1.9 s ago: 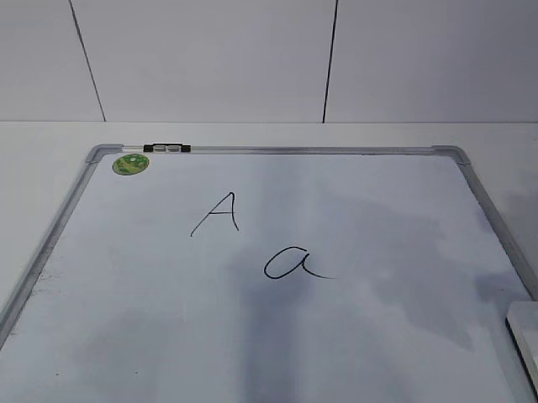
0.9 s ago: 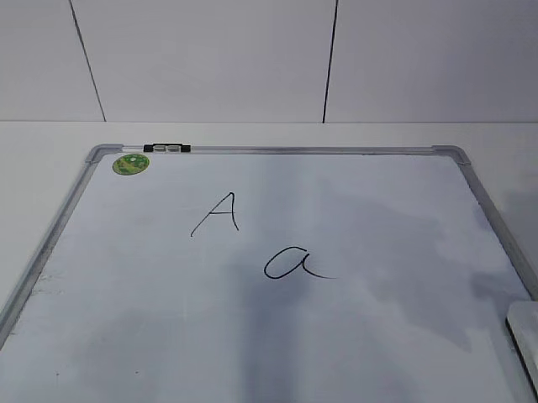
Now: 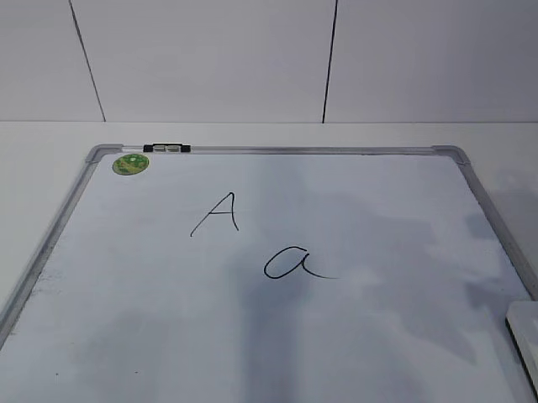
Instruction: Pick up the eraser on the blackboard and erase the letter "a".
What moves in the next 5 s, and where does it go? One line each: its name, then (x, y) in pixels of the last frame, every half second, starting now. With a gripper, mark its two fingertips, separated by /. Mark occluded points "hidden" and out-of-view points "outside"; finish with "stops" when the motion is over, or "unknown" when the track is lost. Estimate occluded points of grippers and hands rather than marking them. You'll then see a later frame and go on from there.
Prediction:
right gripper: outside outside outside (536, 359)/(536, 352) (531, 366)/(536, 358) (525, 373)/(536, 364) stops

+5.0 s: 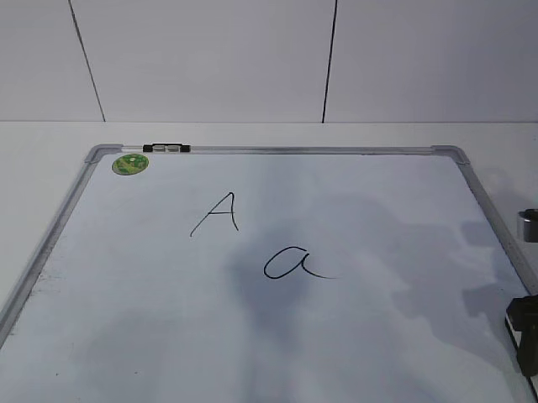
white board eraser: (536, 356) (536, 356) (536, 356) (536, 356) (536, 356) (536, 356) (536, 356) (536, 340) (531, 296) (447, 262) (348, 254)
left gripper: outside outside outside outside (30, 250)/(6, 253) (41, 262)/(17, 265) (41, 264)/(25, 266) stops
right gripper: (527, 375)/(536, 363) (527, 375)/(536, 363) (527, 375)/(536, 363) (527, 375)/(536, 363) (527, 376)/(536, 363) (527, 376)/(536, 363) (527, 376)/(536, 363) (529, 354)/(536, 342) (508, 301)/(534, 290) (411, 263)/(481, 249) (319, 260)/(375, 240)

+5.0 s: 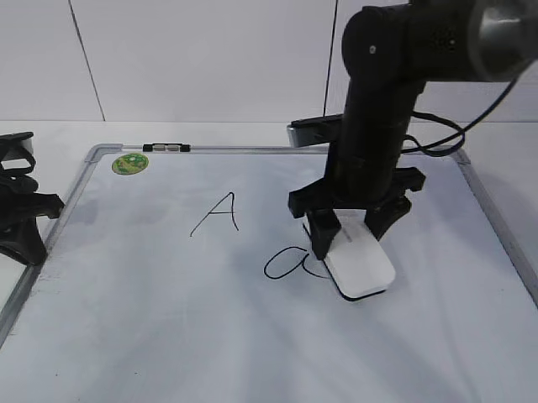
white board eraser: (350, 254) (334, 258) (288, 291) (295, 284) (332, 252) (388, 232) (469, 237) (497, 253) (506, 253) stops
right gripper: (320, 259)/(377, 240) (307, 264)/(361, 244) (260, 301)/(313, 270) (267, 294)/(319, 264) (305, 261)/(356, 236) (359, 238)/(413, 219) (437, 241)/(499, 227) (463, 255)/(530, 249) (471, 255)/(536, 251) (473, 253)/(536, 249) (473, 251)/(536, 248)

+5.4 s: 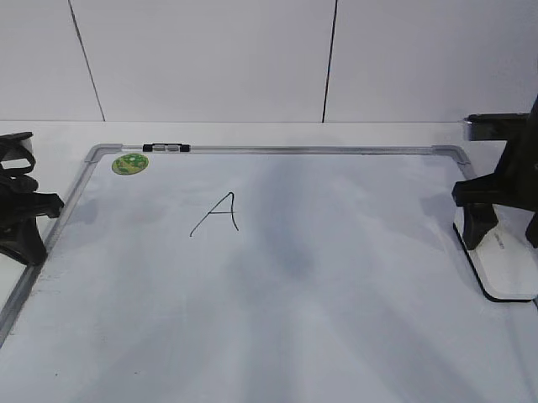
left gripper: (40, 264)/(29, 265) (42, 251)/(24, 253) (40, 230)/(16, 231) (26, 191)/(0, 189) outside outside outside outside outside outside outside
right gripper: (470, 249)/(535, 248) (503, 232)/(536, 230) (535, 224)/(536, 222) outside outside outside outside outside outside outside outside

